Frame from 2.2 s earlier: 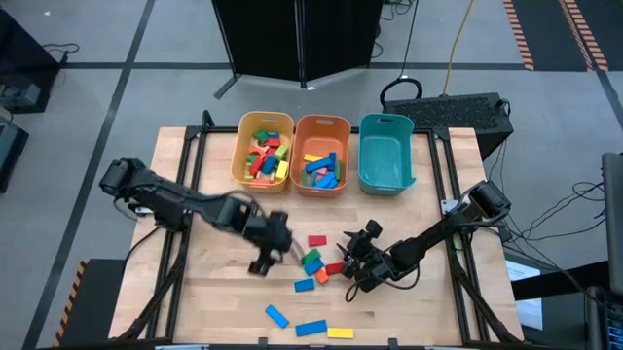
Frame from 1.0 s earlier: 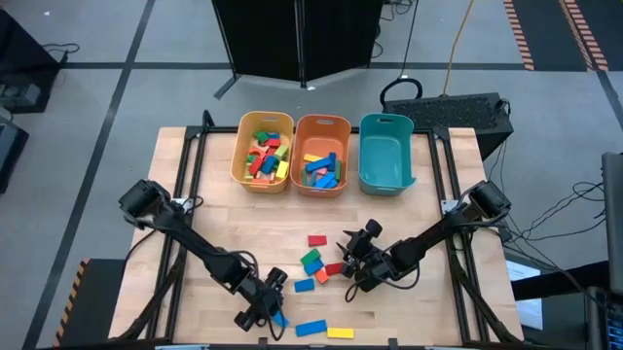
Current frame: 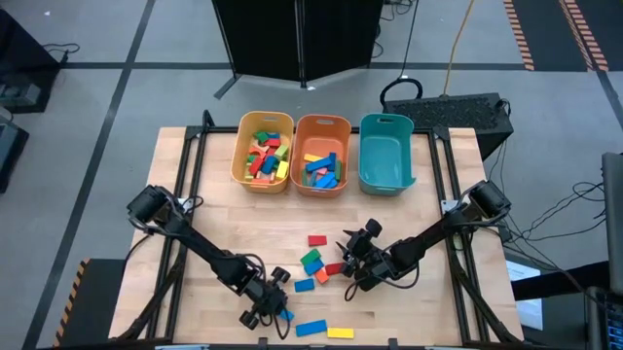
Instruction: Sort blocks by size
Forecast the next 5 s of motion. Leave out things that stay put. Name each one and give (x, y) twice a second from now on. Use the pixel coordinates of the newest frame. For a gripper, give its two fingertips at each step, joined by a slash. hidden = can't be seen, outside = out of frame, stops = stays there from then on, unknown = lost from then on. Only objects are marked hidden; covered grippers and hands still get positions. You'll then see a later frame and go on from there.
long blue block: (281, 312) (289, 289) (308, 246) (316, 201) (315, 173) (314, 169) (314, 172) stops
robot's left gripper: (280, 304)/(276, 310) (290, 284)/(287, 290) (307, 247)/(304, 253) (316, 198)/(316, 205) (318, 166)/(319, 172) (315, 159)/(318, 166) (312, 157)/(318, 167) (316, 187)/(320, 199) (313, 226)/(316, 240) (308, 266)/(310, 281) (310, 297)/(310, 312)
robot's right gripper: (337, 241)/(343, 231) (336, 241)/(342, 231) (335, 254)/(339, 243) (334, 250)/(338, 239) (333, 235)/(336, 225) (332, 234)/(332, 223) (331, 239)/(331, 228) (330, 250)/(330, 239) (333, 282)/(331, 269) (332, 305)/(329, 292) (333, 309)/(330, 296)

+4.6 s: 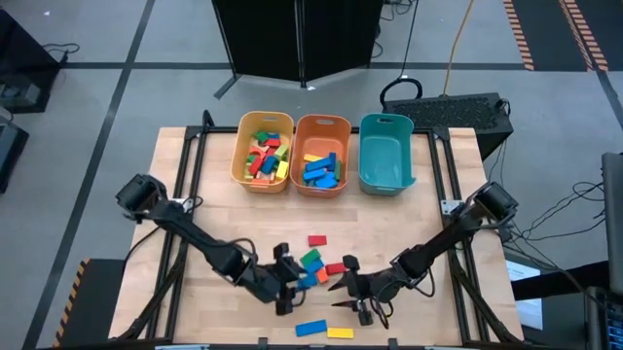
long blue block: (311, 328) (311, 328) (310, 328) (309, 328) (310, 323) (308, 316) (306, 315) (304, 315) (303, 311) (300, 298) (300, 295)
robot's left gripper: (308, 271)/(310, 286) (310, 300)/(309, 315) (306, 322)/(303, 338) (303, 320)/(302, 335) (304, 314)/(303, 329) (305, 310)/(305, 325) (302, 307)/(302, 322) (301, 303)/(301, 318) (303, 299)/(303, 313) (297, 298)/(296, 313) (295, 289)/(295, 304)
robot's right gripper: (332, 305)/(329, 292) (334, 311)/(331, 298) (339, 333)/(335, 319) (329, 341)/(326, 328) (322, 326)/(321, 313) (316, 314)/(315, 301) (314, 315)/(312, 302) (314, 314)/(309, 299) (312, 309)/(308, 298) (309, 300)/(307, 291) (309, 299)/(308, 290)

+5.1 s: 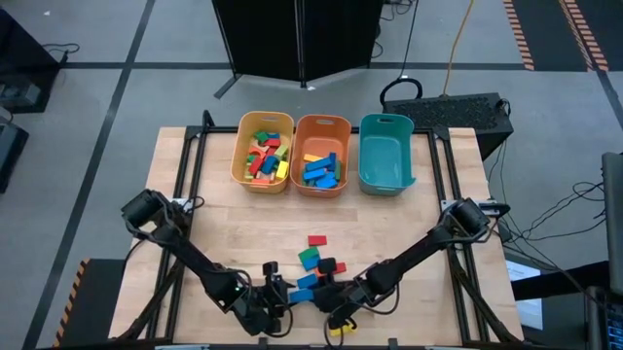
long blue block: (301, 296) (303, 292) (304, 292) (306, 285) (317, 254) (326, 219) (325, 179) (323, 170) (320, 162) stops
robot's left gripper: (296, 287)/(297, 302) (301, 286)/(301, 301) (302, 284)/(303, 299) (304, 287)/(305, 296) (314, 265)/(316, 274) (321, 217)/(324, 226) (320, 173)/(323, 180) (315, 155)/(319, 162) (314, 153)/(320, 165) (317, 155)/(323, 167) (319, 193)/(324, 208)
robot's right gripper: (310, 299)/(309, 290) (309, 295)/(308, 286) (309, 295)/(308, 286) (310, 299)/(309, 288) (336, 276)/(337, 264) (361, 241)/(365, 230) (355, 232)/(359, 221) (353, 225)/(357, 215) (352, 222)/(357, 212) (351, 230)/(353, 219) (354, 267)/(352, 255)

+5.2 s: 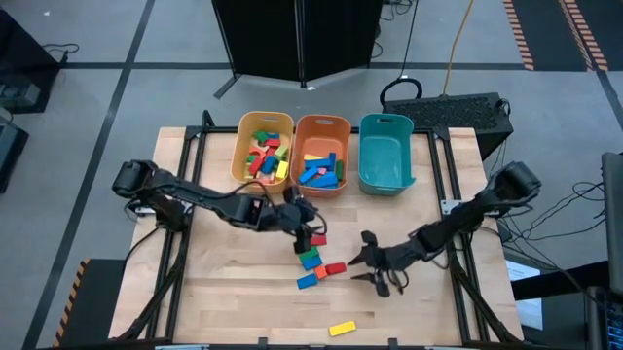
long yellow block: (342, 329) (342, 329) (342, 329) (337, 328) (335, 310) (336, 289) (336, 289) (335, 284) (333, 278) (330, 276) (328, 274)
robot's left gripper: (319, 207)/(323, 223) (314, 224)/(318, 240) (310, 231)/(314, 247) (309, 234)/(313, 250) (309, 233)/(313, 250) (309, 235)/(313, 252) (309, 238)/(313, 255) (310, 238)/(314, 255) (315, 251)/(315, 268) (320, 264)/(318, 281) (322, 263)/(320, 280)
robot's right gripper: (351, 278)/(348, 266) (343, 309)/(339, 297) (351, 330)/(345, 318) (348, 334)/(342, 322) (341, 307)/(338, 295) (342, 297)/(340, 285) (338, 295)/(338, 283) (338, 287)/(338, 280) (335, 281)/(336, 273) (334, 276)/(334, 269) (330, 276)/(330, 269)

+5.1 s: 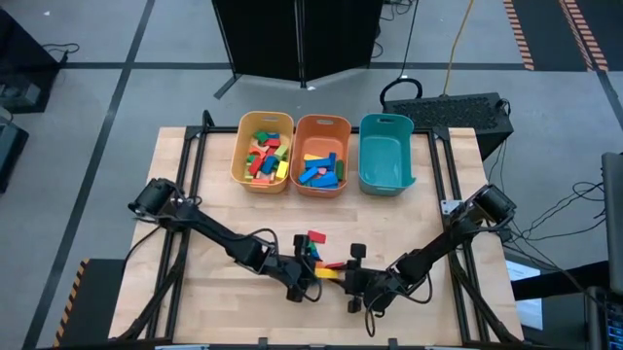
long yellow block: (327, 273) (327, 272) (327, 268) (328, 237) (328, 199) (321, 164) (321, 164) (323, 189) stops
robot's left gripper: (322, 262)/(320, 278) (325, 260)/(324, 276) (325, 266)/(324, 272) (325, 245)/(325, 252) (325, 194)/(328, 200) (320, 165)/(323, 170) (319, 162)/(323, 168) (319, 162)/(325, 173) (323, 175)/(329, 187) (323, 194)/(327, 208) (305, 223)/(308, 237)
robot's right gripper: (329, 276)/(330, 269) (328, 275)/(329, 268) (329, 275)/(329, 267) (340, 269)/(342, 257) (343, 265)/(346, 254) (343, 265)/(346, 254) (343, 265)/(346, 254) (343, 265)/(346, 254) (343, 265)/(346, 254) (342, 265)/(345, 254) (337, 256)/(340, 245)

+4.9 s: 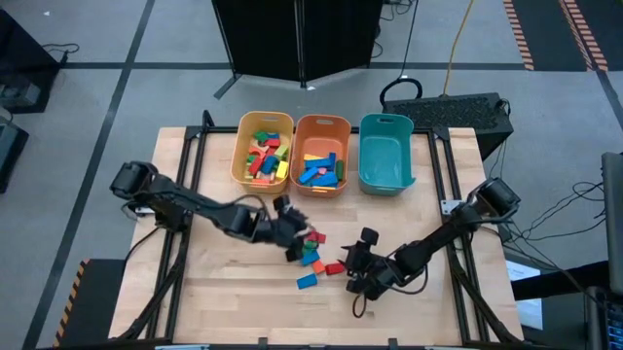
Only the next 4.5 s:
red block: (316, 237) (316, 237) (316, 237) (315, 236) (318, 233) (338, 204) (360, 180) (383, 157) (379, 158) hidden
robot's left gripper: (309, 215)/(313, 229) (291, 233)/(295, 247) stops
robot's right gripper: (338, 258)/(342, 248) (324, 246)/(327, 232) (317, 243)/(319, 229) (315, 239)/(315, 233) (318, 238)/(319, 230) (338, 211)/(340, 203) (368, 176)/(371, 169) (382, 165)/(386, 159) (378, 164)/(383, 159) (376, 165)/(382, 157)

